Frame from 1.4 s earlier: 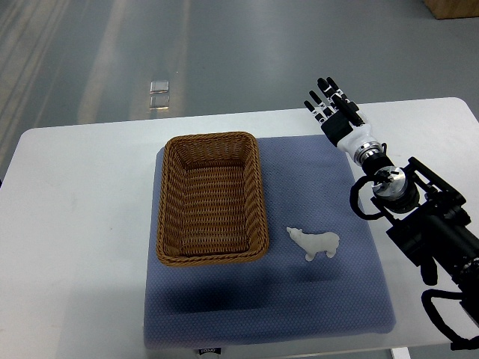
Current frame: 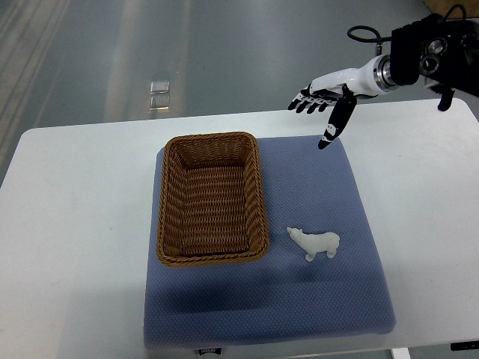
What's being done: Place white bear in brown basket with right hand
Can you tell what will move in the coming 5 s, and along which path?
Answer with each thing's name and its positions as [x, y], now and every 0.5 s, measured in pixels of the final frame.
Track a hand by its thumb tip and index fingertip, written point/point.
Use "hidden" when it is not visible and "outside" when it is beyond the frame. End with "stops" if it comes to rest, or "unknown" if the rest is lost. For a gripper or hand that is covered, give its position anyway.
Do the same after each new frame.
white toy bear: [314, 243] [314, 243] [314, 243] [314, 243] [314, 243] [315, 243] [318, 244] [319, 218] [300, 167] [262, 159] [220, 180]
black and white robot hand: [320, 147]/[290, 108] [334, 175]/[295, 138] [347, 203]/[300, 167] [339, 230]/[296, 193] [331, 250]/[292, 213] [325, 256]/[293, 222] [319, 252]/[301, 227] [317, 224]/[304, 203] [299, 174]/[286, 151] [260, 166]/[248, 142] [217, 187]/[206, 166]

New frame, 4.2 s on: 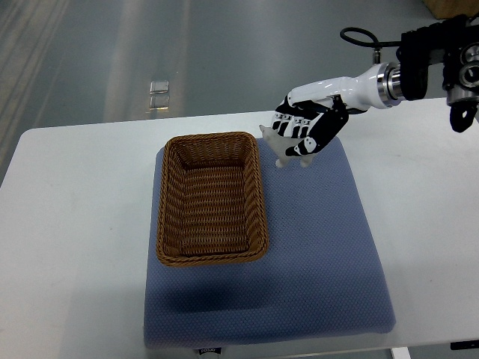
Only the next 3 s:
white toy bear: [288, 146] [246, 167] [204, 188] [208, 190] [211, 192] stops
black and white robot hand: [287, 153]/[274, 128] [244, 174]/[232, 152] [200, 195]/[190, 175] [198, 189]/[184, 160] [196, 183]/[177, 146] [265, 146]/[239, 103] [377, 90]/[345, 42]

